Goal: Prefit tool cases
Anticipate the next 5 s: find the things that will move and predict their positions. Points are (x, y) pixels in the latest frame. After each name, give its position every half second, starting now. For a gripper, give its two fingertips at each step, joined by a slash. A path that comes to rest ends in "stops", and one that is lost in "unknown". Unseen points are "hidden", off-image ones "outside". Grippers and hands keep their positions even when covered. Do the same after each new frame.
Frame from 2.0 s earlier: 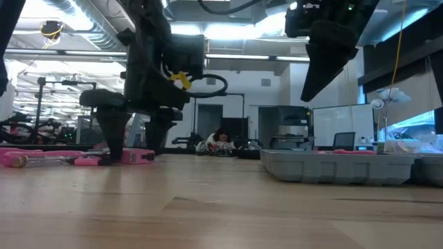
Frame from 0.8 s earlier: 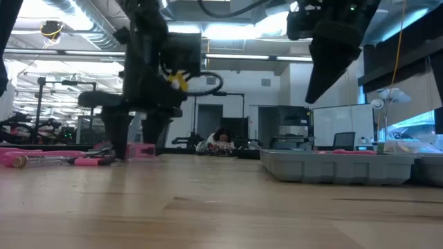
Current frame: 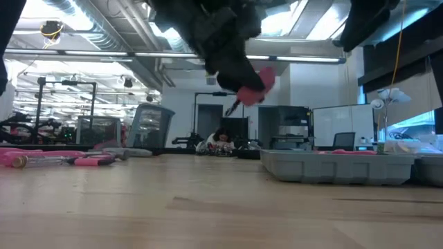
pink tape measure: (256, 86) (295, 90) (273, 136) (285, 138) (280, 142) (262, 145) (268, 145) (273, 147) stops
gray plastic tool case: (377, 168) (377, 168) (377, 168) (375, 168) (373, 168) (354, 166) (360, 167) stops
robot's left gripper: (261, 100)/(261, 90) (304, 109)/(312, 101) (270, 142)/(274, 144) (283, 146)/(288, 146) (279, 149)/(285, 149) (260, 154)/(265, 153) (265, 152)/(270, 152) (266, 154)/(272, 149) (271, 121)/(272, 120) (262, 125)/(276, 116) (278, 121)/(280, 120)
robot's right gripper: (342, 44)/(346, 52) (346, 46)/(349, 54) (346, 46)/(349, 54) (346, 46)/(349, 53) (345, 46)/(349, 53) (345, 46)/(348, 53) (345, 46)/(348, 53) (344, 46)/(348, 53) (345, 46)/(347, 53) (368, 96)/(368, 96) (389, 140)/(389, 140)

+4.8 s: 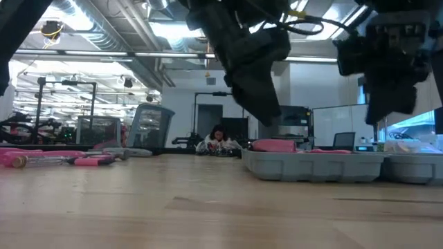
pink tape measure: (273, 147) (273, 147) (270, 147) (263, 148) (257, 147) (252, 147) (250, 147) (249, 148) (248, 148) (246, 149) (243, 151)
gray plastic tool case: (360, 167) (360, 167) (360, 167) (355, 167) (349, 166) (346, 166) (341, 165) (337, 165) (332, 165) (330, 165) (327, 165)
robot's left gripper: (270, 123)/(276, 114) (285, 116)/(288, 116) (281, 138)/(281, 138) (273, 152)/(273, 152) (255, 122)/(255, 122) (224, 139)/(224, 139) (222, 141)/(222, 141) (248, 134)/(248, 134) (235, 154)/(235, 154) (257, 118)/(257, 118) (246, 172)/(246, 172)
robot's right gripper: (367, 125)/(367, 125) (413, 141)/(413, 141) (397, 141)/(397, 141) (393, 167)/(393, 167) (392, 166)/(392, 166) (390, 165)/(390, 165) (390, 166)/(390, 166) (391, 165)/(391, 165) (392, 166)/(392, 166) (393, 166)/(393, 166) (397, 166)/(397, 166)

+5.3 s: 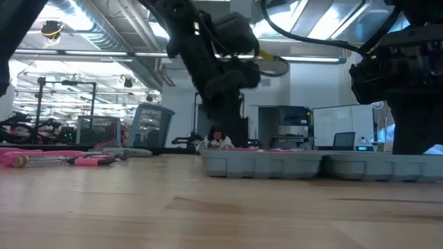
robot's left gripper: (244, 141)/(244, 141) (178, 121)/(178, 121) (128, 123)/(128, 123) (104, 128)/(104, 127) (97, 128)/(101, 121) (115, 134)/(96, 131) (103, 155)/(88, 155) (108, 161)/(98, 161) (125, 134)/(116, 121) (96, 137)/(102, 132) (88, 140)/(88, 140)
robot's right gripper: (396, 166)/(396, 166) (385, 163)/(385, 163) (384, 162)/(384, 162) (386, 162)/(386, 162) (391, 164)/(391, 164) (395, 164)/(395, 164) (393, 164)/(393, 164) (393, 164)/(393, 164) (402, 136)/(402, 136) (330, 104)/(330, 104) (308, 101)/(308, 101)

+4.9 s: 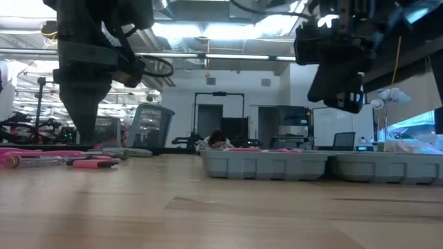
hex key set in pink holder: (92, 164) (92, 164) (47, 164) (29, 164) (29, 164) (30, 163) (33, 160) (30, 161) (26, 163) stops
robot's left gripper: (88, 140)/(88, 140) (80, 157)/(80, 157) (72, 152)/(72, 152) (67, 131)/(67, 131) (46, 147)/(46, 147) (52, 154)/(52, 154) (67, 174)/(67, 174) (95, 130)/(95, 130) (49, 106)/(49, 105) (13, 129)/(15, 124) outside
robot's right gripper: (311, 100)/(311, 100) (304, 102)/(304, 102) (302, 102)/(302, 102) (302, 101)/(302, 101) (298, 99)/(298, 99) (296, 100)/(296, 100) (296, 101)/(296, 101) (290, 82)/(290, 82) (283, 74)/(283, 74) (257, 82)/(257, 82) (176, 63)/(176, 63)

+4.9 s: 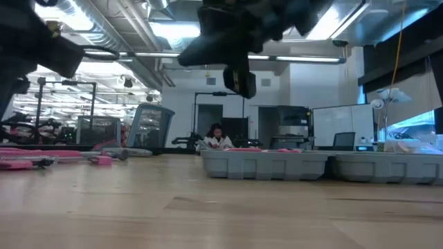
hex key set in pink holder: (24, 164) (24, 164) (25, 164) (30, 166) (39, 167) (47, 169) (62, 169) (110, 169) (121, 169) (123, 169) (125, 169)
robot's left gripper: outside outside (7, 165)/(7, 165) outside (2, 176)/(2, 176) (14, 174)/(14, 174) (37, 186)/(37, 186) (94, 181)/(94, 181) (96, 186)/(96, 186) (88, 189)/(88, 189) (92, 186)/(92, 186)
robot's right gripper: (182, 63)/(182, 63) (177, 58)/(177, 58) (186, 59)/(186, 59) (193, 60)/(193, 60) (186, 63)/(186, 63) (141, 110)/(147, 119) (132, 96)/(151, 120) (149, 115)/(168, 134) (140, 137)/(161, 156) (136, 97)/(155, 119) (309, 104)/(310, 106)

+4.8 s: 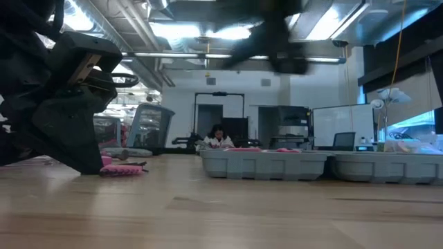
pink tape measure: (243, 152) (240, 152) (247, 151) (252, 150) (252, 150) (252, 150) (252, 150) (252, 150) (252, 150) (252, 150) hidden
gray plastic tool case: (328, 166) (319, 165) (306, 162) (300, 160) stops
hex key set in pink holder: (123, 169) (129, 169) (132, 169) (150, 170) (172, 171) (179, 172) stops
robot's left gripper: (89, 189)/(89, 189) (104, 182)/(104, 182) (105, 180)/(105, 180) (122, 175)/(122, 175) (141, 188)/(141, 188) (120, 179)/(120, 179) (164, 188)/(164, 188) (119, 176)/(119, 176) (154, 173)/(154, 173) (126, 187)/(126, 187) (120, 188)/(120, 188)
robot's right gripper: (207, 47)/(221, 70) (301, 164)/(301, 164) (241, 157)/(241, 157) (216, 139)/(216, 139) (207, 153)/(207, 153) (221, 145)/(222, 145) (223, 142)/(223, 142) (214, 137)/(219, 142) (188, 132)/(210, 159) (182, 139)/(202, 166) (183, 154)/(204, 179)

